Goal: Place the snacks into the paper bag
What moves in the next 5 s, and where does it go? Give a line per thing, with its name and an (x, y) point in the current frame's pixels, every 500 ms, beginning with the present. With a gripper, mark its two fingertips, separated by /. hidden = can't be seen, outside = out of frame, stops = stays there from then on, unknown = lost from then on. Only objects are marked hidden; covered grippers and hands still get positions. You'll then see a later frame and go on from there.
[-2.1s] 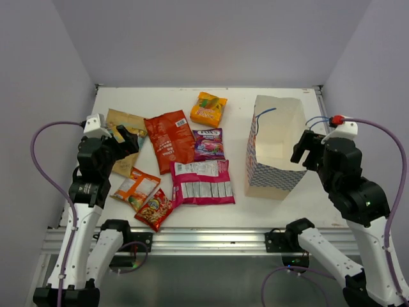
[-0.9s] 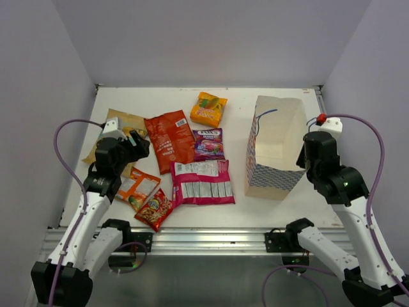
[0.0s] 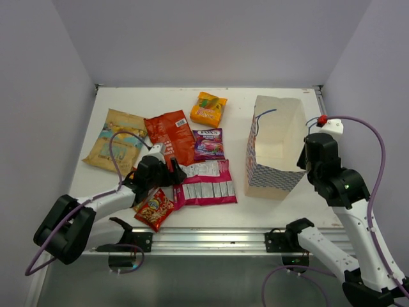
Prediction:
pink snack bag: (203, 184) (215, 165) (244, 120) (284, 115) (293, 110) (282, 138) (274, 149) (277, 153) stops
robot's left gripper: (170, 176)/(185, 175) (185, 176)/(185, 176) (237, 112)/(237, 112) (291, 102)/(291, 102) (296, 93)/(296, 93) (286, 123)/(286, 123) (263, 103)/(291, 116) (180, 97)/(206, 98) (158, 130)/(177, 126) (156, 150)/(173, 145) (166, 143)/(167, 143)

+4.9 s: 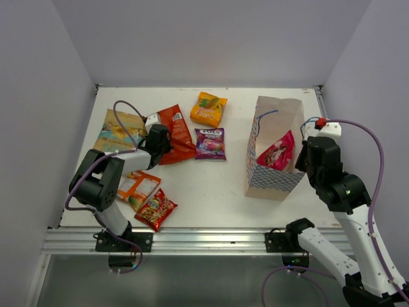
large red chip bag: (171, 136) (201, 111) (270, 65) (298, 97) (280, 111) (275, 121) (279, 124) (274, 130) stops
robot's left gripper: (166, 144)/(166, 143) (192, 108)/(193, 108) (265, 73)/(266, 73) (282, 105)/(282, 106) (271, 122)/(271, 122) (262, 124)/(262, 124) (267, 131)/(267, 132) (256, 131)/(276, 144) (204, 83)/(239, 89) (144, 114)/(168, 110) (119, 145)/(139, 140)

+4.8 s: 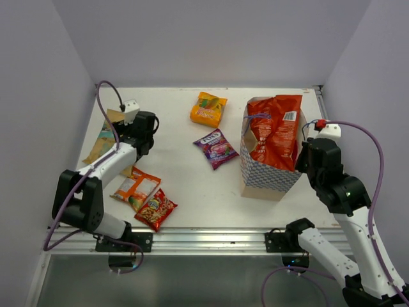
tan and teal chip bag: (118, 141) (116, 141) (113, 136) (153, 126) (222, 74) (275, 94) (303, 111) (293, 129) (275, 136) (279, 141) (279, 141)
robot's left gripper: (118, 138)/(138, 131) (118, 151)/(137, 147) (128, 145)/(128, 145) (159, 131)/(159, 131) (211, 59)/(211, 59) (274, 109)/(274, 109) (293, 119)/(293, 119) (288, 134)/(288, 134) (262, 144)/(263, 144) (262, 121)/(282, 131) (181, 110)/(201, 111)

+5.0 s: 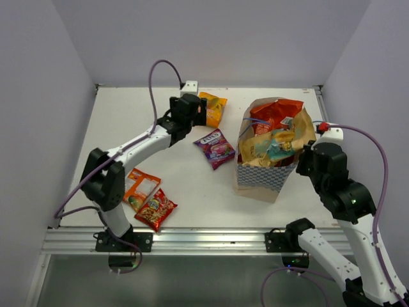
yellow candy bag: (208, 109) (208, 109) (209, 109) (203, 110) (226, 87) (261, 84) (280, 126) (276, 134) (262, 145) (248, 140) (249, 142)
robot's left gripper: (182, 114)/(201, 115) (183, 119)/(201, 120) (190, 106)/(202, 106) (193, 107)/(193, 107) (216, 81)/(216, 81) (253, 72)/(253, 72) (278, 115)/(278, 115) (275, 123)/(275, 123) (280, 127)/(300, 145) (265, 121)/(288, 137) (158, 112)/(182, 113)

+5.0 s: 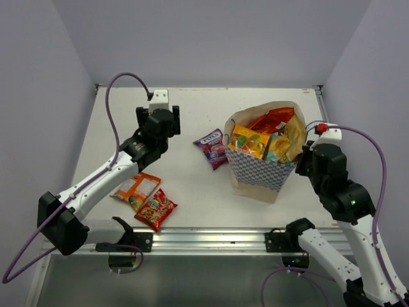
orange Fox's candy bag: (135, 189) (135, 189) (135, 189) (149, 178) (199, 124) (226, 102) (274, 130) (249, 138) stops
robot's left gripper: (151, 121)/(173, 120) (141, 167)/(163, 163) (145, 181)/(161, 177) (157, 176)/(157, 176) (189, 127)/(189, 127) (248, 78)/(248, 78) (265, 129)/(265, 129) (226, 125)/(250, 138) (175, 105)/(198, 108) (193, 132)/(208, 131) (200, 141)/(215, 139)

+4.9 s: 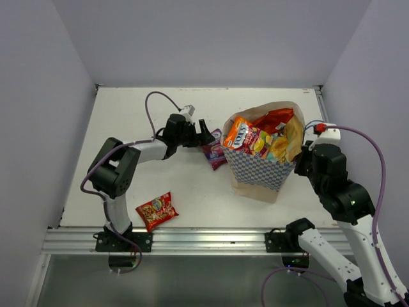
purple Fox's candy bag: (216, 149) (217, 150) (216, 151) (225, 103) (253, 104) (272, 121) (266, 130) (261, 132) stops
small red snack packet: (157, 211) (157, 211) (157, 211) (157, 211) (157, 211) (157, 211) (157, 211) (157, 211) (157, 211) (159, 211) (197, 196)
robot's left gripper: (199, 141)/(214, 139) (203, 143)/(219, 144) (207, 143)/(214, 144) (221, 99)/(221, 99) (248, 98)/(248, 98) (273, 121)/(273, 121) (239, 132)/(261, 145) (169, 161)/(194, 159) (156, 203)/(180, 200) (157, 210)/(163, 210) (200, 184)/(201, 184)

